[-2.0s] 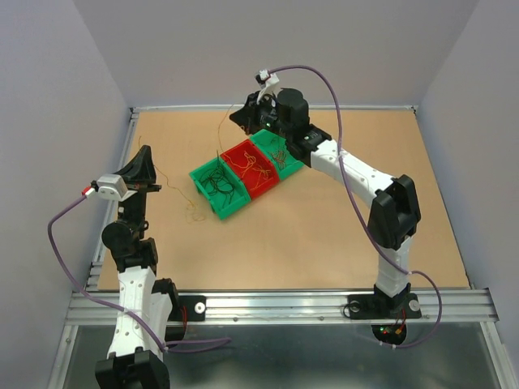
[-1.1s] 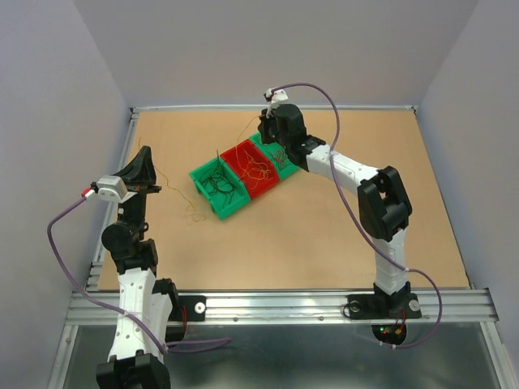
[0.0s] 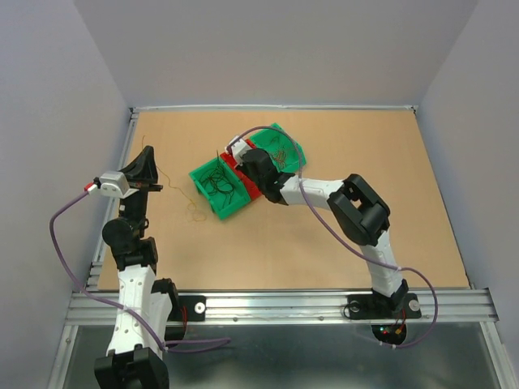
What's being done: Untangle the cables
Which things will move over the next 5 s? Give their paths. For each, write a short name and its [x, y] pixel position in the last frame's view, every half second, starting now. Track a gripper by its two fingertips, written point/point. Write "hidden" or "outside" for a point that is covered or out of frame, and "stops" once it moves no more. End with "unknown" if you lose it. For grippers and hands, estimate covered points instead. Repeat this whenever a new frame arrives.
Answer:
thin yellow cable: [179, 190] [180, 190] [181, 190] [181, 190] [181, 190] [186, 193] [196, 200] [199, 206] [208, 195] [223, 175] [237, 154]
robot's left gripper: [149, 146]/[149, 146] [151, 146]/[151, 146] [152, 146]/[152, 146] [153, 146]/[153, 146] [153, 146]/[153, 146] [155, 146]/[155, 146] [174, 148]/[174, 148] [183, 160]/[183, 160] [176, 154]/[176, 154] [173, 140]/[173, 140] [223, 116]/[223, 116]
robot's right gripper: [252, 161]/[252, 161] [247, 179]/[247, 179] [252, 176]/[252, 176] [245, 176]/[251, 172] [238, 159]/[251, 149] [238, 163]/[250, 154] [228, 190]/[237, 167] [206, 225]/[210, 198] [205, 220]/[206, 220] [212, 194]/[212, 194] [258, 156]/[258, 156]

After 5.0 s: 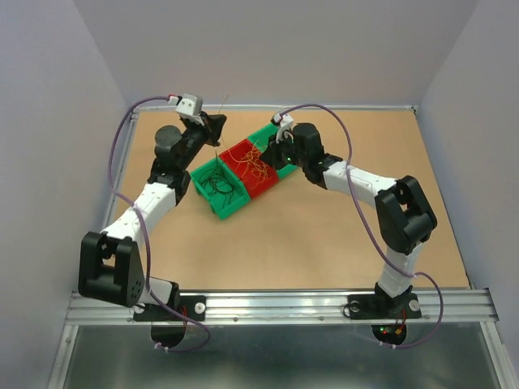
thin yellow cable: [238, 153] [251, 159] [254, 166] stops
robot's left gripper: [225, 116]/[225, 116] [244, 135]/[244, 135] [239, 145]/[239, 145] [235, 145]/[235, 145] [233, 143]/[233, 143] [241, 147]/[241, 147] [246, 149]/[246, 149] [247, 150]/[247, 150] [248, 150]/[248, 150] [224, 138]/[237, 142] [215, 131]/[229, 134]
robot's right gripper: [259, 158]/[259, 158] [262, 160]/[262, 160] [250, 162]/[250, 162] [249, 168]/[254, 166] [244, 165]/[262, 158] [247, 161]/[261, 156] [260, 135]/[275, 135] [250, 140]/[262, 141] [248, 136]/[248, 136] [250, 137]/[250, 137] [243, 155]/[243, 155]

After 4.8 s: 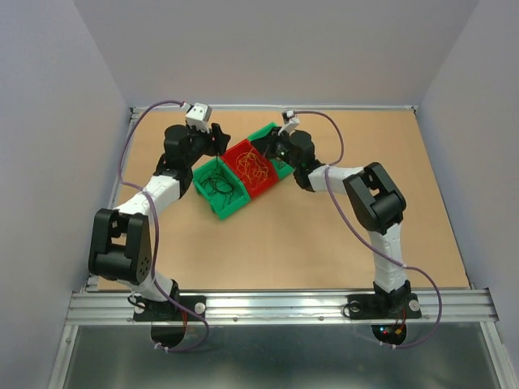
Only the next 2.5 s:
robot's left gripper: [216, 132]/[230, 136] [214, 131]/[228, 134] [214, 130]/[228, 134] [211, 128]/[226, 132] [207, 128]/[225, 134] [173, 134]/[204, 142]
robot's right gripper: [251, 142]/[251, 142] [243, 160]/[243, 160] [249, 165]/[251, 164] [242, 149]/[248, 147] [245, 150]/[268, 143] [315, 158]/[343, 147]

